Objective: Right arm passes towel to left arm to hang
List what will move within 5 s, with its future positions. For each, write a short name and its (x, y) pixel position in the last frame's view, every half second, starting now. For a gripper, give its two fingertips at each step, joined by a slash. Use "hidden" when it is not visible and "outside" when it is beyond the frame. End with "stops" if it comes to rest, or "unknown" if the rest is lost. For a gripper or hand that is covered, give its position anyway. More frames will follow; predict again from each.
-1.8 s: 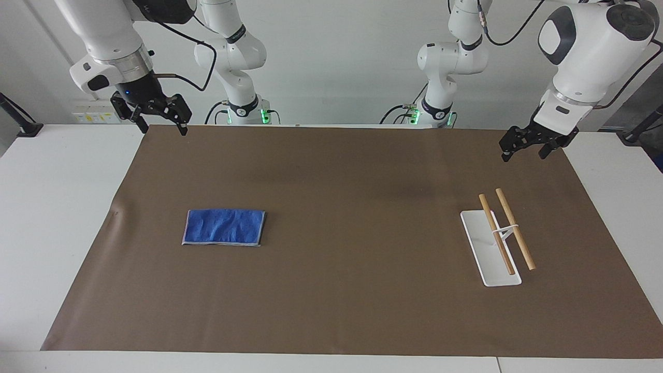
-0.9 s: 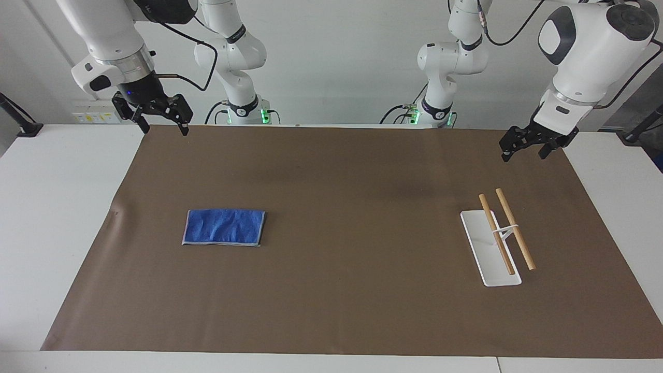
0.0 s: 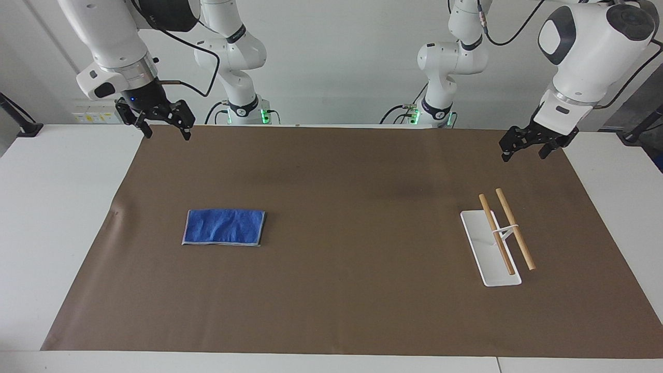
blue towel: (224, 227) (224, 227) (224, 227) (224, 227) (223, 228) (226, 232) (235, 231) (283, 226) (339, 216) (365, 203) (388, 193)
robot's right gripper: (150, 135)/(186, 137) (175, 179)/(209, 180) (195, 214)/(225, 214) (199, 222)/(227, 222) (205, 225)/(222, 225) (215, 225)/(217, 225) (227, 220)/(229, 220) (273, 215)/(274, 215) (338, 207)/(339, 207) (357, 198)/(357, 198) (377, 188)/(377, 188)

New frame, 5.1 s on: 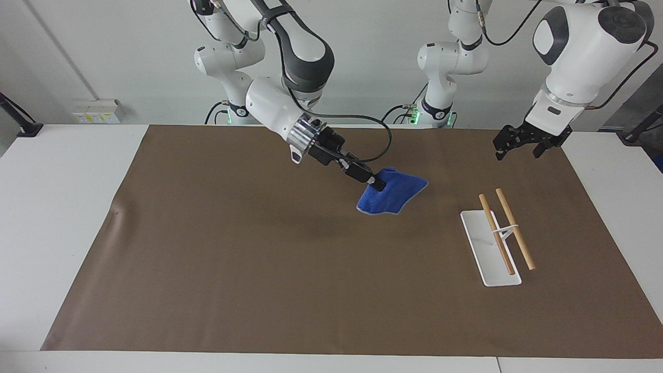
blue towel: (392, 192) (402, 195) (403, 194) (407, 192) (413, 190) (420, 186) (424, 184) (424, 187) (426, 191) (432, 199) (457, 205)
robot's left gripper: (501, 157)/(536, 155) (492, 163)/(520, 152) (497, 176)/(511, 156) (492, 193)/(487, 170) (481, 193)/(468, 172) (469, 196)/(454, 175) (457, 200)/(447, 185) (451, 197)/(448, 193) (450, 195)/(450, 195) (455, 197)/(455, 196) (478, 201)/(479, 201)
robot's right gripper: (382, 188)/(382, 188) (394, 191)/(394, 191) (395, 190)/(395, 190) (400, 187)/(400, 188) (406, 187)/(406, 187) (414, 181)/(415, 181) (417, 179)/(417, 180) (416, 180)/(417, 180) (414, 182)/(415, 183) (380, 203)/(389, 203) (312, 237)/(331, 233)

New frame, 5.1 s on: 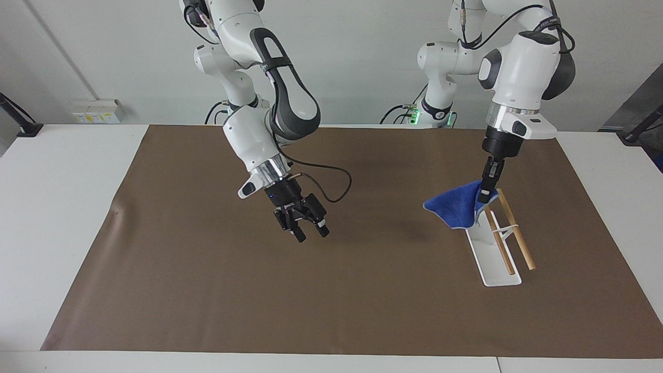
blue towel: (461, 205) (489, 207) (495, 199) (499, 199) (512, 211) (511, 223) (505, 232) (497, 234) (497, 236) (506, 236) (523, 236)
robot's left gripper: (483, 202)/(483, 201) (517, 202)/(517, 202) (526, 196)/(526, 196) (532, 196)/(532, 195) (546, 203)/(546, 203) (542, 221)/(541, 221) (536, 232)/(536, 231) (523, 236)/(523, 235) (522, 238)/(522, 238) (534, 237)/(534, 237) (557, 238)/(557, 237)
robot's right gripper: (305, 240)/(326, 235) (235, 255)/(267, 247) (182, 240)/(220, 232) (147, 193)/(189, 190) (151, 142)/(187, 147) (148, 138)/(182, 143) (147, 130)/(181, 134) stops

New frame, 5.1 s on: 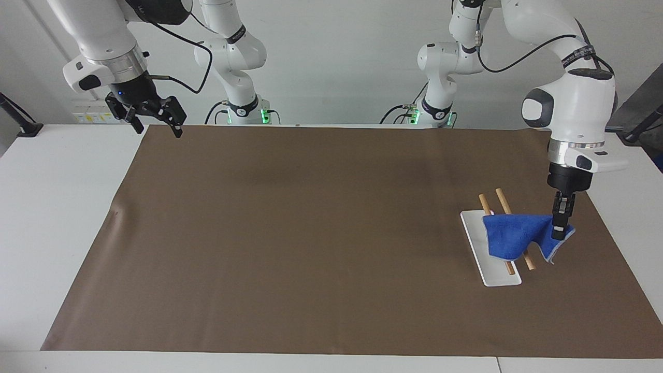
blue towel: (525, 236) (529, 237) (525, 236) (511, 232) (498, 228) stops
robot's left gripper: (559, 238)/(559, 238) (566, 240)/(566, 240) (562, 237)/(562, 236) (550, 229)/(553, 225) (542, 222)/(551, 214) (537, 217)/(546, 211) (529, 217)/(538, 211) (540, 216)/(548, 209) (545, 204)/(555, 196) (536, 179)/(549, 174) (524, 160)/(539, 157)

